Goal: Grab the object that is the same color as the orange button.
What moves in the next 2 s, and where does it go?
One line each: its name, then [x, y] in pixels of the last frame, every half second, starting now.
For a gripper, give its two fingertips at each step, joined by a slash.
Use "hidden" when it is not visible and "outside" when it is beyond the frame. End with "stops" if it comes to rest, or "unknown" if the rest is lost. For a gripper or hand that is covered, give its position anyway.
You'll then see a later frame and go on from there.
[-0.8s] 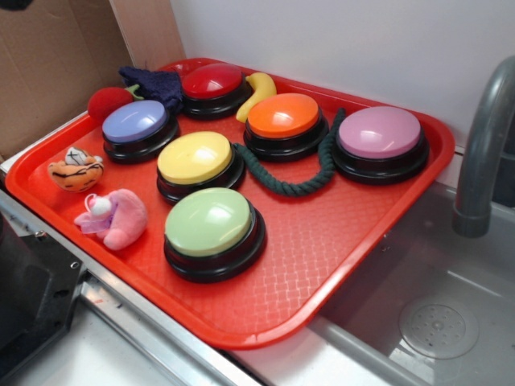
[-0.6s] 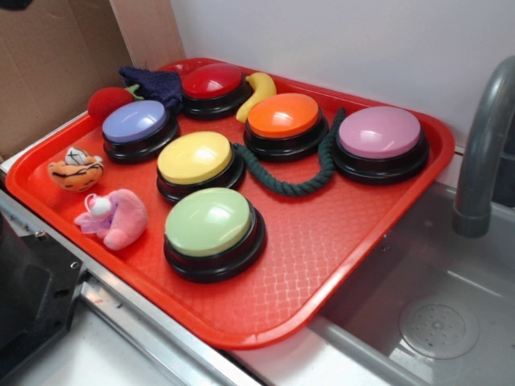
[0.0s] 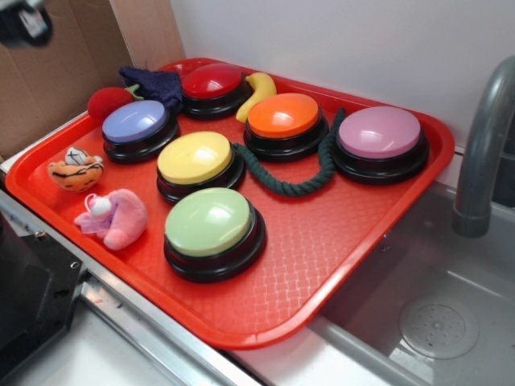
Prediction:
robot's right gripper: outside/[38, 37] [14, 118]/[76, 110] [31, 160]/[90, 151] [46, 175]/[99, 165] [61, 175]/[92, 169]

